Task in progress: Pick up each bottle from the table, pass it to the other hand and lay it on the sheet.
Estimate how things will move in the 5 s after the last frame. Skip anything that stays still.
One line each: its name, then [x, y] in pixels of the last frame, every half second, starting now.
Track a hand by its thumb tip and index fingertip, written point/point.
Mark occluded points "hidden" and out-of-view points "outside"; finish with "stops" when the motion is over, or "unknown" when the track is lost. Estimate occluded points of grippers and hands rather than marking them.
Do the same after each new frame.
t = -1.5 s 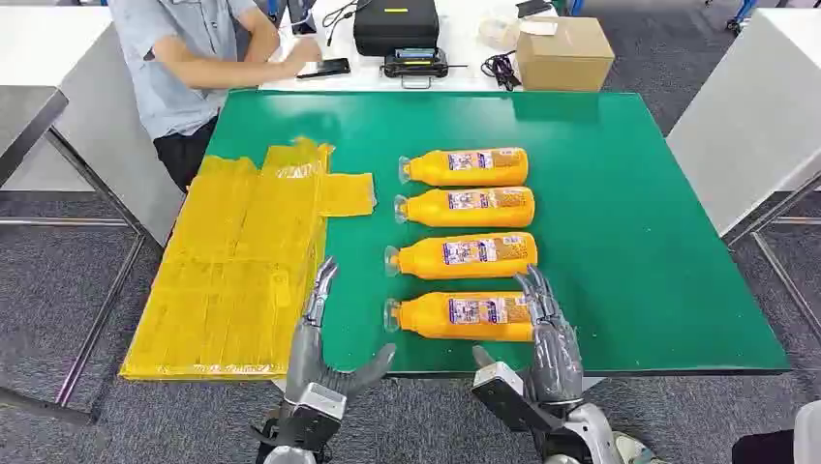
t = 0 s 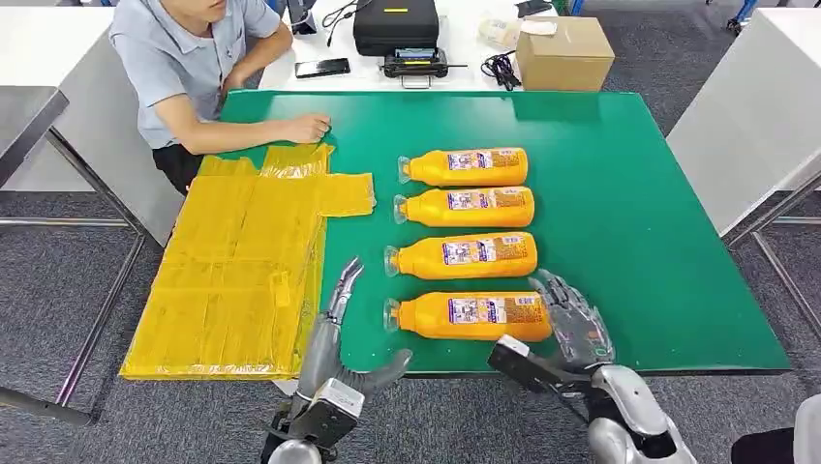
orange detergent bottle: [467, 315] [467, 315] [467, 315] [467, 312] [468, 307] [469, 305] [453, 296] [432, 285] [412, 275] [383, 279] [373, 287]
left robot hand: [408, 353]/[359, 260] [413, 354]/[367, 260] [419, 356]/[375, 259] [424, 356]/[383, 256] [428, 354]/[391, 252] [431, 351]/[394, 250] [410, 334]/[369, 256] [392, 319]/[347, 262] [402, 326]/[365, 264] [404, 323]/[365, 267] [401, 317]/[357, 267]
right robot hand: [502, 343]/[530, 278] [496, 340]/[519, 277] [490, 337]/[508, 275] [486, 335]/[500, 276] [483, 333]/[492, 280] [485, 331]/[491, 283] [475, 332]/[480, 279] [458, 332]/[465, 274] [434, 327]/[442, 268] [410, 337]/[414, 275] [403, 343]/[404, 280]

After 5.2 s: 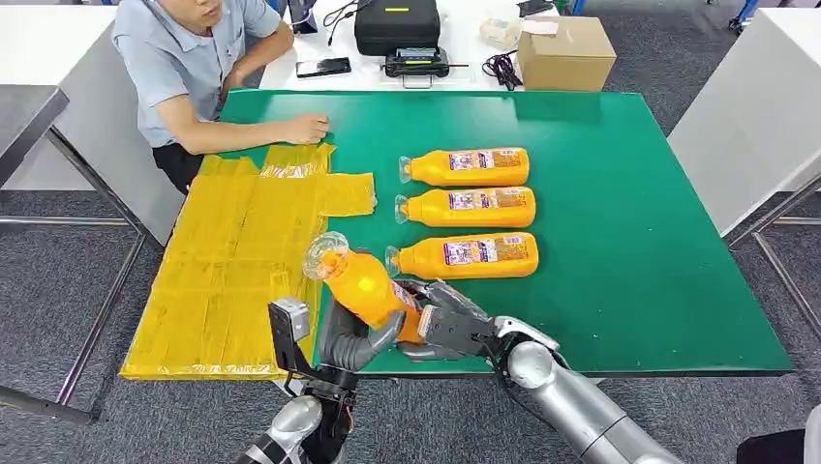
orange detergent bottle: [368, 290] [372, 292] [372, 292] [339, 289] [301, 283] [276, 277] [272, 273] stops
orange detergent bottle: [466, 255] [466, 255] [466, 255] [466, 255] [466, 255] [466, 255] [466, 255] [466, 255] [466, 255] [466, 255] [489, 265]
left robot hand: [400, 314]/[354, 267] [403, 312]/[357, 266] [398, 316]/[358, 260] [356, 318]/[352, 257] [324, 311]/[327, 255] [305, 302]/[308, 247] [302, 294]/[307, 237] [308, 289]/[307, 233] [321, 288]/[305, 226] [314, 277]/[266, 213] [334, 289]/[267, 220]
right robot hand: [400, 346]/[400, 282] [395, 359]/[396, 275] [409, 367]/[407, 275] [410, 365]/[413, 272] [403, 359]/[408, 267] [398, 354]/[404, 263] [396, 352]/[404, 264] [409, 344]/[421, 261] [441, 328]/[458, 251] [476, 309]/[490, 242] [507, 295]/[533, 237]
human hand on the left: [323, 118]/[327, 127] [323, 118]/[327, 127] [321, 116]/[326, 126] [323, 114]/[334, 129] [324, 116]/[337, 131] [325, 117]/[337, 133] [325, 119]/[338, 134] [331, 127]/[342, 141] [342, 142]/[352, 157] [369, 196]/[377, 222] [422, 235]/[426, 256]

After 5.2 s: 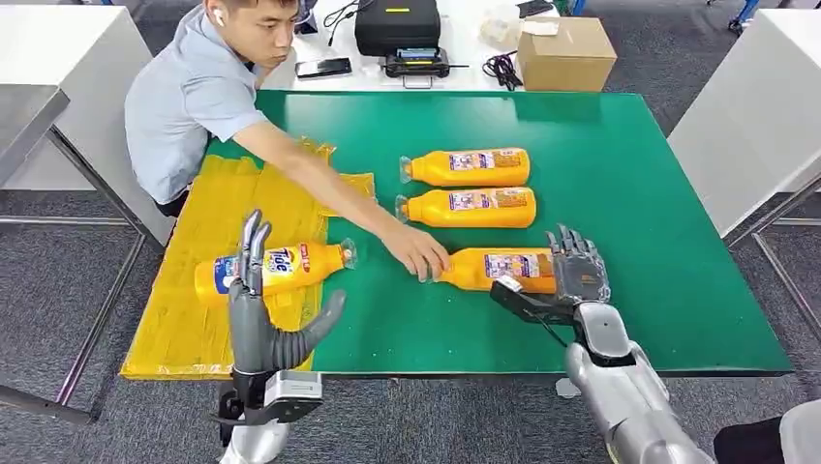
orange detergent bottle: [272, 270] [272, 270] [269, 220] [264, 158] stops
orange detergent bottle: [499, 269] [505, 267] [504, 267] [502, 267] [504, 268] [467, 268] [428, 258] [402, 258] [376, 258] stops
left robot hand: [341, 294]/[268, 223] [344, 297]/[276, 227] [357, 302]/[291, 231] [372, 308]/[308, 235] [373, 306]/[308, 233] [376, 305]/[357, 268] [403, 322]/[381, 273] [392, 305]/[370, 262] [381, 288]/[359, 251] [398, 287]/[356, 249] [403, 281]/[351, 252]
right robot hand: [520, 290]/[550, 235] [520, 290]/[550, 237] [524, 292]/[545, 244] [530, 295]/[539, 253] [533, 302]/[542, 257] [493, 319]/[503, 264] [457, 309]/[464, 253] [430, 310]/[439, 253] [404, 311]/[413, 253] [397, 318]/[404, 253] [392, 337]/[402, 254]
human hand on the left: [443, 251]/[445, 269] [378, 226]/[380, 244] [326, 166]/[329, 181] [276, 97]/[281, 109] [325, 109]/[329, 119] stops

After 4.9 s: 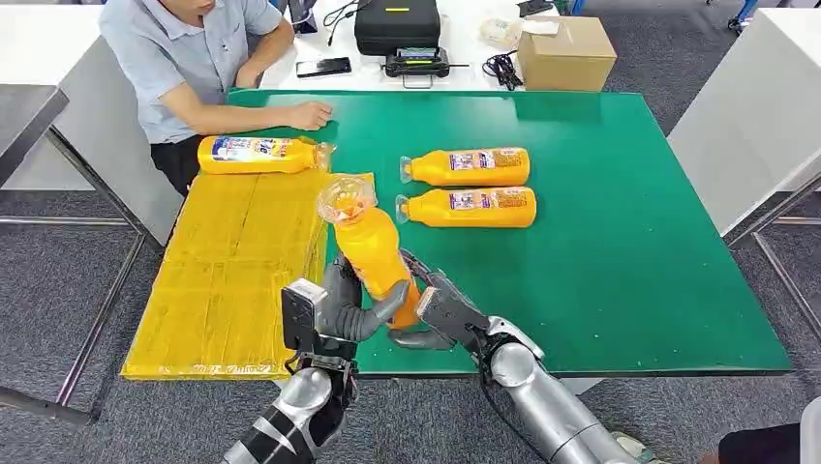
orange detergent bottle: [372, 255] [364, 255] [337, 253] [309, 250] [243, 265] [230, 271] [240, 270] stops
left robot hand: [405, 282]/[353, 253] [391, 277]/[345, 251] [356, 278]/[329, 237] [321, 279]/[312, 223] [268, 284]/[261, 235] [257, 286]/[251, 241] [268, 283]/[265, 235] [295, 283]/[298, 227] [327, 279]/[330, 213] [339, 261]/[291, 192] [377, 329]/[312, 244]
right robot hand: [390, 335]/[402, 253] [398, 345]/[402, 260] [417, 346]/[427, 266] [436, 347]/[453, 272] [433, 332]/[454, 252] [429, 323]/[454, 241] [428, 322]/[452, 241] [429, 322]/[452, 242] [430, 321]/[453, 242] [441, 315]/[475, 240] [548, 315]/[568, 245]
human hand on the left: [327, 105]/[330, 115] [327, 105]/[330, 115] [327, 105]/[330, 115] [327, 105]/[330, 115] [327, 105]/[330, 115] [328, 106]/[331, 116] [330, 108]/[333, 118] [330, 107]/[333, 118] [330, 105]/[333, 115] [340, 92]/[345, 103] [421, 197]/[422, 213]
human hand on the right: outside outside outside [752, 238]/[718, 265] [743, 257]/[711, 286] [743, 259]/[710, 289] [747, 262]/[712, 291] outside outside outside outside

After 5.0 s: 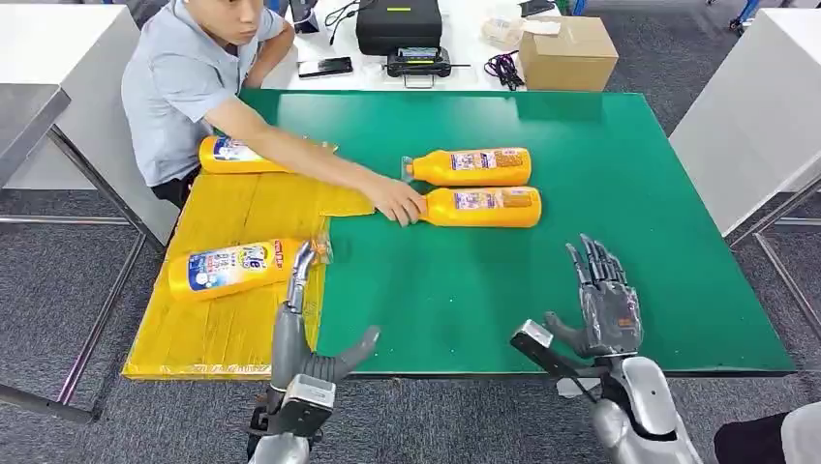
orange detergent bottle: [246, 268] [246, 268] [248, 236] [251, 204] [253, 191] stops
orange detergent bottle: [475, 206] [512, 282] [508, 282] [504, 282] [505, 280] [509, 277] [485, 279] [444, 280] [412, 276] [389, 275] [379, 282]
left robot hand: [377, 329]/[312, 244] [386, 338]/[328, 247] [394, 338]/[340, 249] [402, 337]/[351, 251] [408, 337]/[359, 250] [413, 337]/[365, 249] [404, 329]/[360, 256] [402, 328]/[365, 270] [407, 326]/[369, 272] [409, 316]/[364, 266] [405, 302]/[355, 264]
right robot hand: [548, 315]/[568, 245] [539, 320]/[564, 260] [531, 313]/[553, 255] [523, 307]/[542, 251] [527, 307]/[539, 253] [539, 313]/[543, 261] [514, 328]/[518, 274] [468, 337]/[478, 277] [435, 336]/[446, 274] [411, 336]/[423, 276] [397, 344]/[413, 283]
human hand on the left: [421, 197]/[422, 213] [458, 267]/[459, 287] [383, 228]/[384, 247] [307, 189]/[310, 207] [293, 154]/[295, 169] [319, 122]/[322, 133] [329, 107]/[331, 116] stops

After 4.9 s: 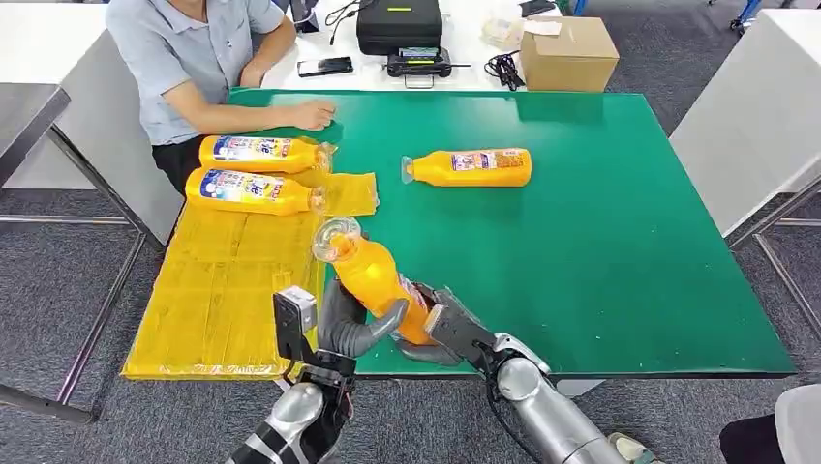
orange detergent bottle: [378, 282] [380, 282] [379, 283] [370, 285] [321, 281] [252, 274] [243, 288] [252, 280] [258, 271] [258, 274] [257, 278]
left robot hand: [405, 302]/[355, 264] [405, 298]/[356, 263] [404, 295]/[354, 263] [395, 297]/[340, 264] [340, 314]/[334, 243] [283, 299]/[283, 240] [277, 311]/[284, 259] [283, 311]/[293, 256] [291, 308]/[299, 248] [303, 314]/[312, 253] [322, 321]/[330, 259]
right robot hand: [398, 343]/[413, 283] [396, 346]/[414, 284] [393, 351]/[413, 285] [392, 368]/[401, 285] [403, 372]/[416, 279] [405, 357]/[417, 265] [400, 350]/[415, 262] [399, 348]/[414, 263] [399, 345]/[415, 260] [402, 345]/[418, 260] [406, 347]/[422, 263]
human hand on the right: outside outside outside outside outside [811, 248]/[792, 272] [811, 246]/[789, 269] [803, 261]/[777, 287] [809, 262]/[791, 285] outside outside

